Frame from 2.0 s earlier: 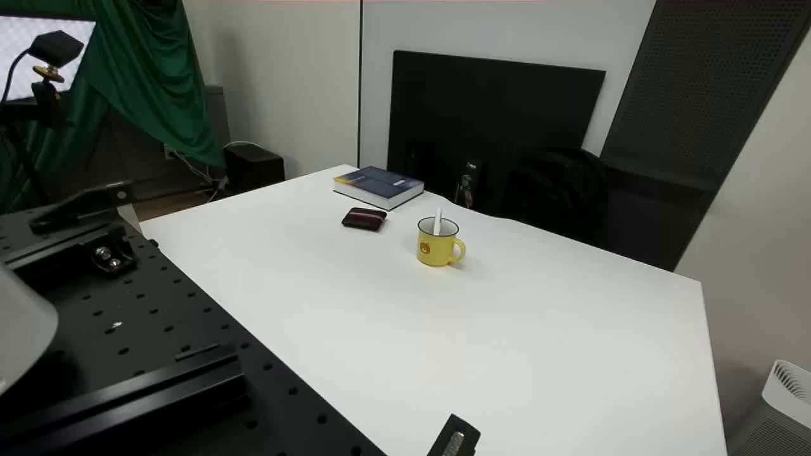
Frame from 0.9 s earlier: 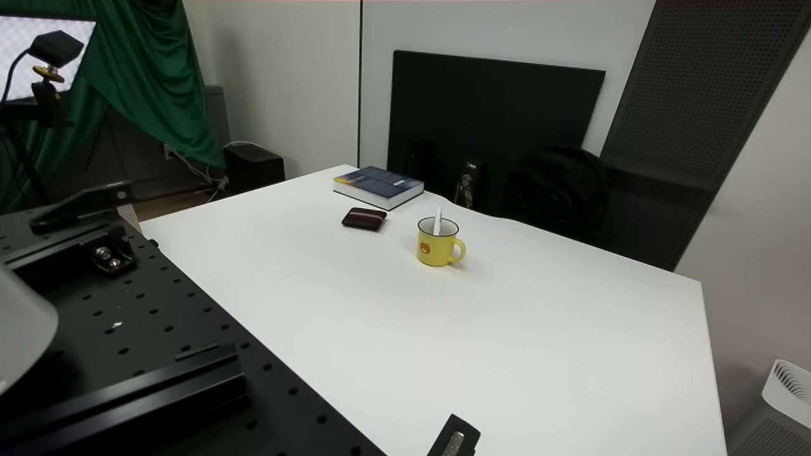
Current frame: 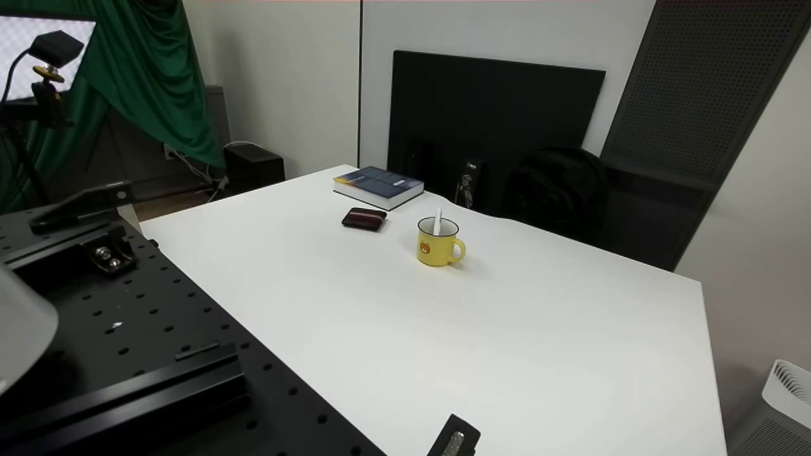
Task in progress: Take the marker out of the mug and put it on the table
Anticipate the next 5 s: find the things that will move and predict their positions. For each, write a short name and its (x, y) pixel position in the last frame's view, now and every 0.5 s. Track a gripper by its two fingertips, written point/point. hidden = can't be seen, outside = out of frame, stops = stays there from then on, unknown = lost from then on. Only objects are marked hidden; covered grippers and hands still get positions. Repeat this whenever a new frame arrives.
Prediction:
gripper: outside outside (469, 0)/(416, 4) (471, 12)/(421, 14) (472, 12)/(421, 14) (478, 10)/(429, 11) (480, 22)/(432, 23) (473, 50)/(427, 46) (468, 87)/(424, 80) (464, 101)/(421, 93) (461, 125)/(419, 116)

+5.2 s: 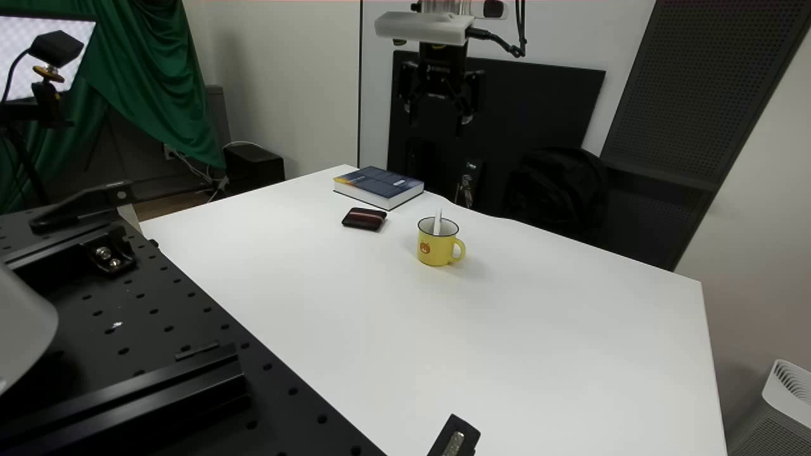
gripper: (459, 136)/(417, 126) (455, 155)/(413, 144) (452, 160)/(412, 148) (457, 150)/(416, 140) (480, 142)/(441, 134) (484, 151)/(447, 144) (469, 168)/(435, 159) (463, 186)/(431, 174) (459, 196)/(427, 184) (455, 201)/(424, 189) (458, 210)/(426, 198)

